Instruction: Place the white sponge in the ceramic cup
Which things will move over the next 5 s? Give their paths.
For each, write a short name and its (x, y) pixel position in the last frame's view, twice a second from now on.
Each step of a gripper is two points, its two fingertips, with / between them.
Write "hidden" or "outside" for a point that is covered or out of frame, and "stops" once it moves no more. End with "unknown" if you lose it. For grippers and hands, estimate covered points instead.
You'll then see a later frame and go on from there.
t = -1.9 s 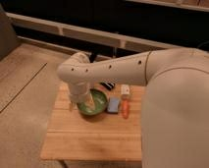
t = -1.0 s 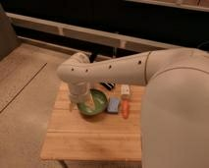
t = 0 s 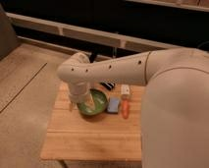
robot's right gripper: (73, 110)/(93, 108) (73, 109)/(94, 107) (92, 93)/(112, 94) (98, 90)/(118, 92) (108, 88)/(127, 92) (115, 86)/(133, 90) (117, 87)/(133, 91) (117, 86)/(134, 89) (114, 88)/(131, 90) (107, 93)/(122, 96) (107, 95)/(123, 97)

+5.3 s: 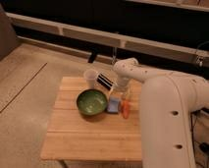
blue-grey sponge: (113, 105) (113, 105) (113, 105) (113, 105) (114, 105) (115, 102) (116, 90) (114, 75) (112, 69) (107, 66) (99, 63)
robot's right gripper: (109, 97)/(125, 98) (110, 98)/(125, 99) (106, 98)/(121, 99) (105, 102)/(120, 103) (107, 103)/(120, 104) (113, 102)/(116, 103) (116, 89)/(118, 89) (117, 70)/(118, 70) (113, 65)/(115, 65) (112, 60)/(113, 59) (98, 57)/(99, 56)

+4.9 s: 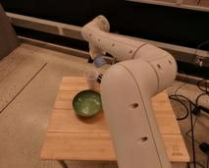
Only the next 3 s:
blue-grey sponge: (99, 61) (96, 69) (92, 71) stops
robot's right gripper: (100, 55)/(101, 55) (96, 64)/(97, 63) (92, 66)/(93, 66) (90, 66)/(91, 66) (84, 68)/(92, 65) (84, 69)/(99, 62) (83, 69)/(98, 62)

